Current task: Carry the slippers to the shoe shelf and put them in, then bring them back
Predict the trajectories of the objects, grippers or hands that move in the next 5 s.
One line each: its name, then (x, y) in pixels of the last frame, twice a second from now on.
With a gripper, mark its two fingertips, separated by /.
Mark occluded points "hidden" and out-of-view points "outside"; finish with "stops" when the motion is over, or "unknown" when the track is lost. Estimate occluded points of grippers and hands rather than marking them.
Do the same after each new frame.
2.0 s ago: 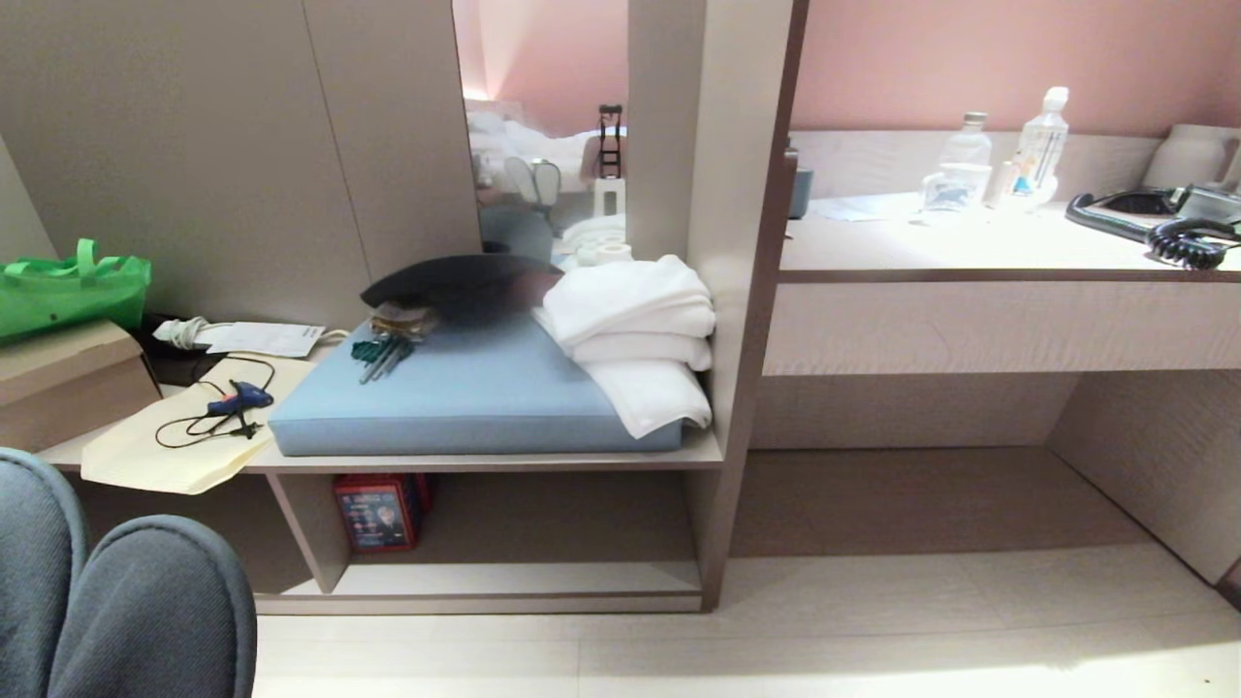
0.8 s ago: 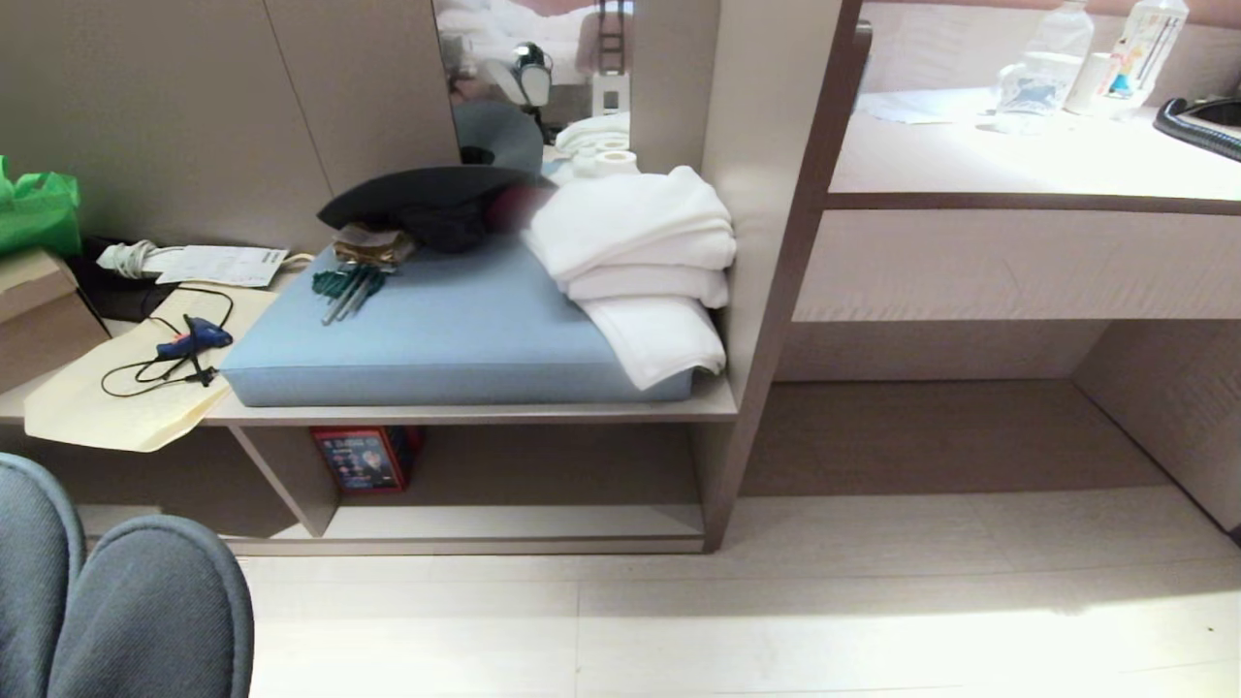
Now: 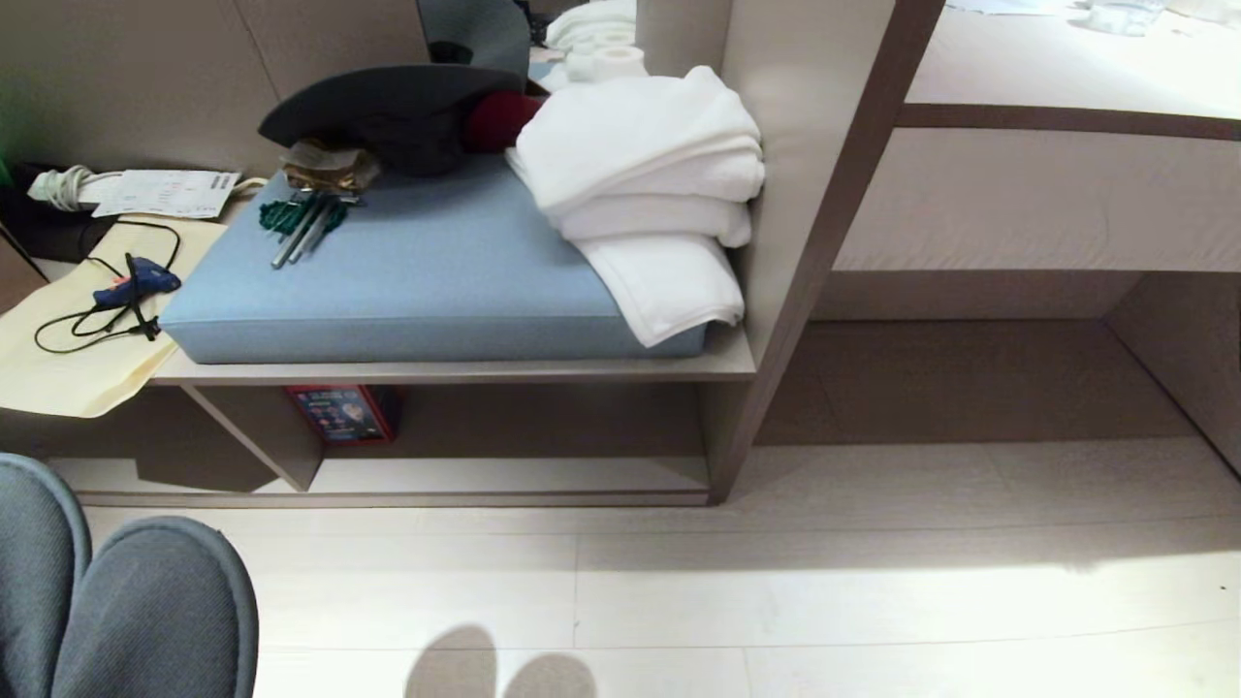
dark grey slipper: (17, 624) (17, 624) (17, 624) (17, 624) (17, 623) (17, 621) (19, 618) (19, 618) (26, 590) (33, 560) (48, 522)
dark grey slipper: (151, 657) (151, 657) (151, 657) (153, 657) (153, 657) (153, 655) (155, 655) (155, 655) (167, 649) (179, 642) (194, 628)

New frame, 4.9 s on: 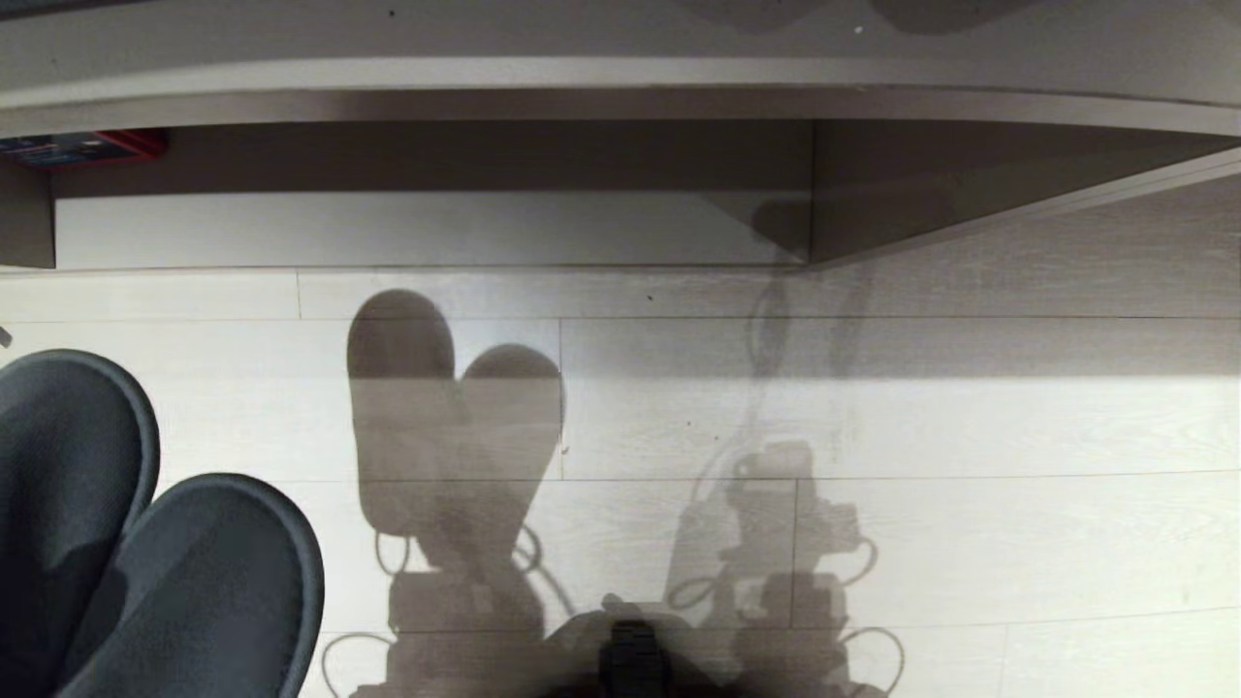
dark grey slipper: (39, 533) (109, 446) (196, 369) (227, 312) (254, 291) (269, 260) (283, 227) (292, 190) (313, 172) (324, 164) (323, 156)
dark grey slipper: (190, 636) (225, 575) (280, 502) (315, 429) (344, 399) (362, 356) (382, 311) (397, 259) (413, 225) (421, 212) (411, 195)
left black gripper: outside (134, 548)/(155, 567) (216, 453)/(236, 472) (256, 377)/(274, 395) (288, 346)/(305, 364) (308, 311)/(325, 329) (325, 269)/(342, 286) (340, 216)/(358, 233) (357, 185)/(374, 203) (365, 176)/(383, 193) (356, 158)/(374, 174)

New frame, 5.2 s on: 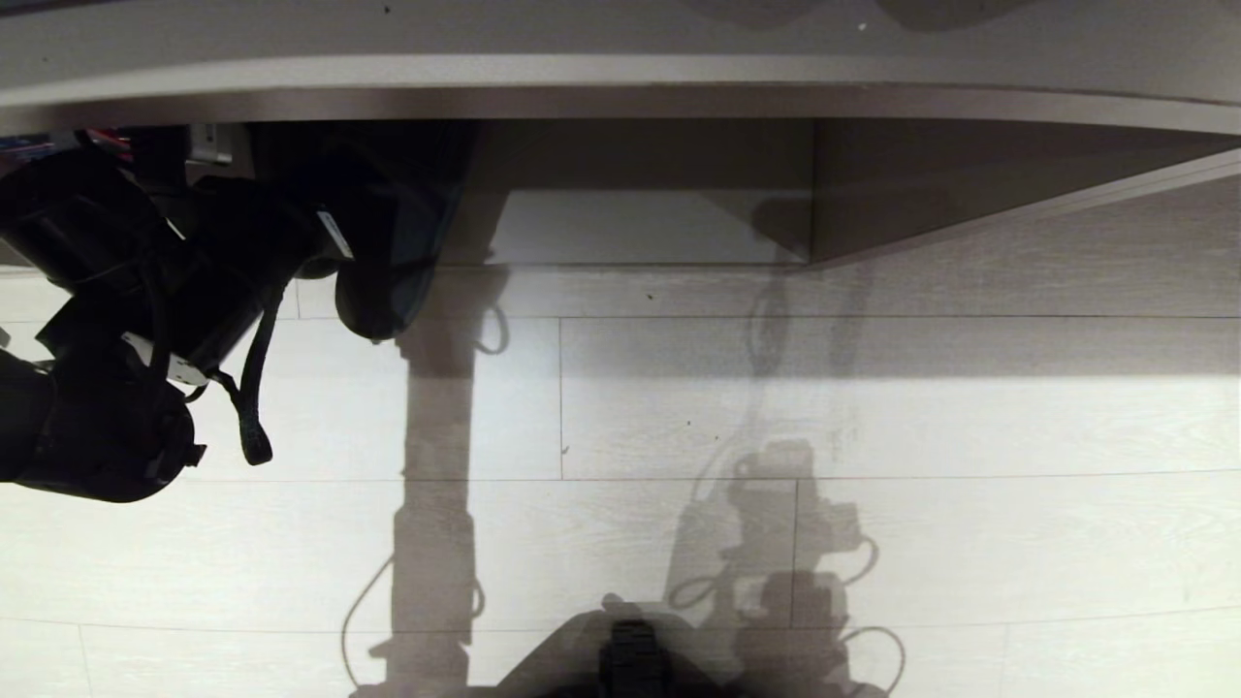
dark grey slipper: (405, 188) (397, 169) (393, 155) (414, 166) stops
left black gripper: (351, 149)/(368, 165) (325, 119)/(366, 140) (300, 92)/(368, 119) (281, 85)/(398, 126) (286, 98)/(411, 144) (289, 131)/(415, 173) (289, 169)/(418, 206) (285, 203)/(412, 238) (263, 244)/(385, 276) (198, 303)/(320, 333) (121, 376)/(251, 419)

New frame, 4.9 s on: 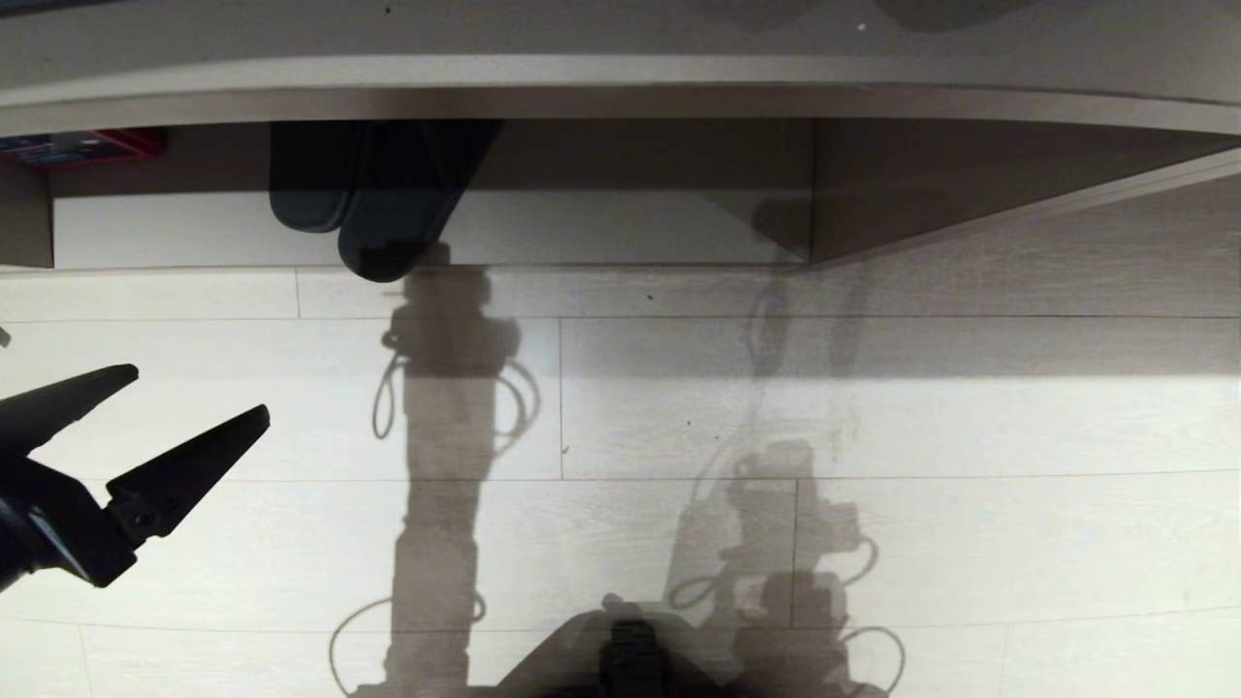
dark grey slipper: (320, 142) (320, 142) (320, 142) (320, 142) (320, 142) (320, 142) (320, 142) (345, 169) (380, 213) (407, 251) (425, 289)
dark grey slipper: (417, 169) (417, 169) (417, 169) (417, 169) (417, 169) (417, 169) (417, 169) (437, 196) (460, 235) (476, 270) (489, 308)
left black gripper: (136, 368)/(266, 407) (81, 397)/(211, 453) (0, 489)/(62, 558) outside outside outside outside outside outside outside outside

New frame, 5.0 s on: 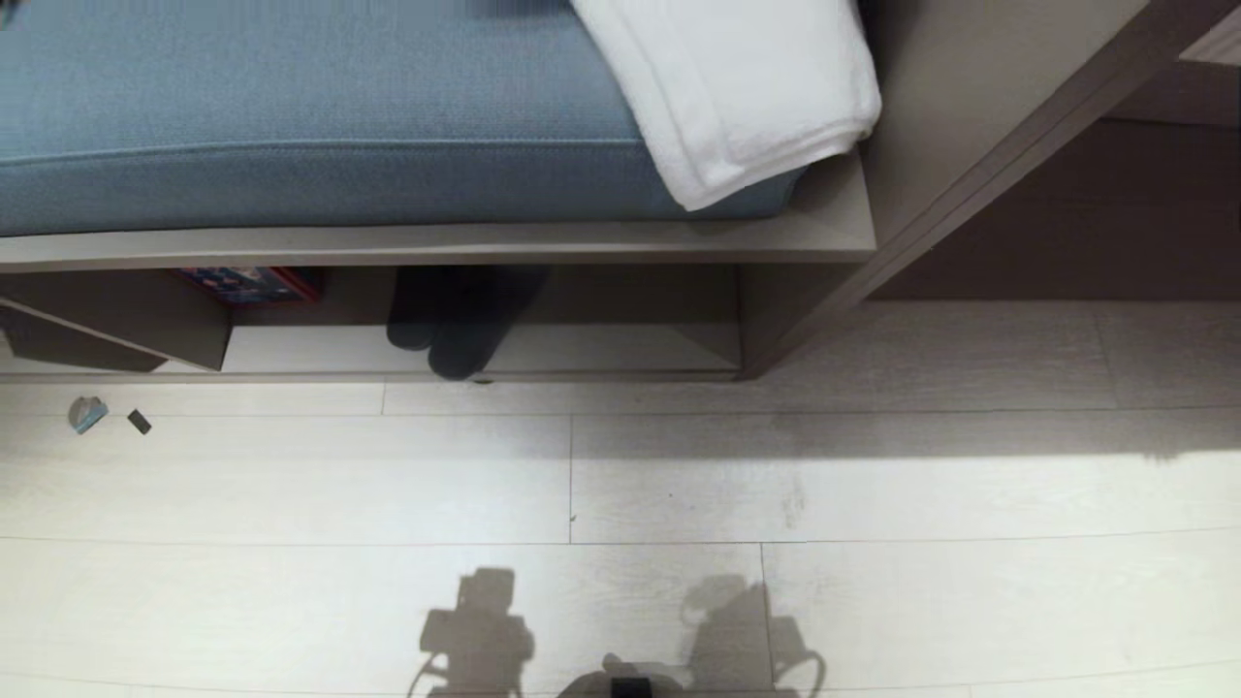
dark grey slipper: (425, 289) (442, 322) (455, 353) (465, 384) (474, 415) (480, 444) (486, 472) (489, 495) (491, 504) (506, 504) (546, 504)
dark grey slipper: (489, 308) (498, 340) (507, 372) (511, 400) (516, 428) (520, 458) (523, 488) (525, 513) (526, 522) (541, 522) (582, 522)

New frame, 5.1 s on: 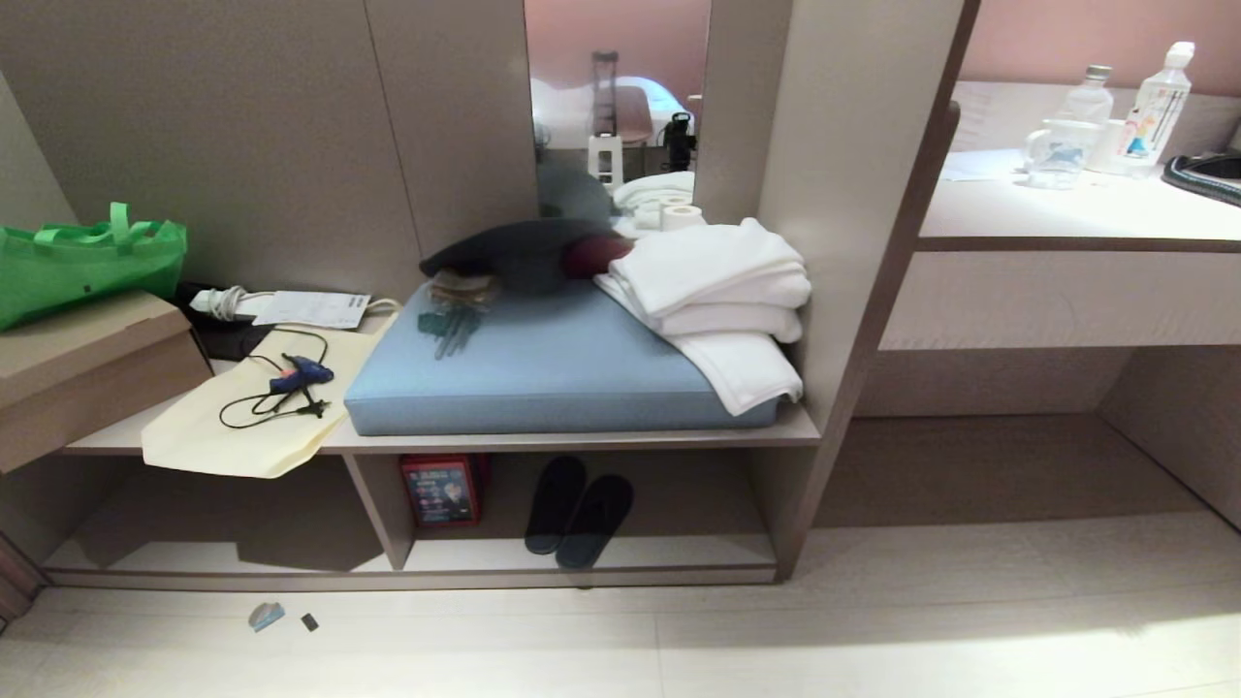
dark grey slipper: (556, 504) (595, 504) (633, 504) (673, 504) (705, 504) (721, 502) (721, 502) (725, 517) (729, 531) (729, 524) (729, 517)
dark grey slipper: (593, 522) (634, 522) (675, 522) (718, 521) (752, 519) (770, 518) (770, 518) (775, 533) (779, 549) (780, 541) (781, 534)

